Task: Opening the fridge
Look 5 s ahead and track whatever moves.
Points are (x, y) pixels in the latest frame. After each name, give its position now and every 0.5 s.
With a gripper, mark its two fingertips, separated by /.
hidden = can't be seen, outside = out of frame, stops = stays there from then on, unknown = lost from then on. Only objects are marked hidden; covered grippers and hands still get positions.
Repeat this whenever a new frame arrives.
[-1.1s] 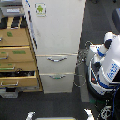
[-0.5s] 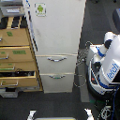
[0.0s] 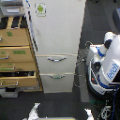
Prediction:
robot's right gripper: (40, 106)/(46, 116) (43, 98)/(49, 106) (47, 86)/(53, 93) (47, 67)/(55, 71) (47, 50)/(55, 53) (42, 46)/(51, 49) (33, 40)/(42, 43) (29, 38)/(37, 40) (30, 37)/(37, 38) (32, 39)/(36, 40) (33, 41)/(35, 41)

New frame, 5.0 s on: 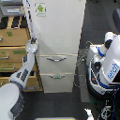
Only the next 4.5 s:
white fridge door: (55, 25) (54, 28) (53, 31) (54, 33) (56, 35) (59, 37) (68, 43) (87, 46) (99, 42) (103, 37)
robot's right gripper: (33, 41)/(35, 41) (33, 43)/(35, 44) (33, 58)/(34, 58) (17, 56)/(17, 56) (13, 70)/(14, 71) (32, 62)/(35, 66) (51, 58)/(57, 64) (69, 62)/(77, 72) (58, 76)/(67, 91) (37, 71)/(46, 82)

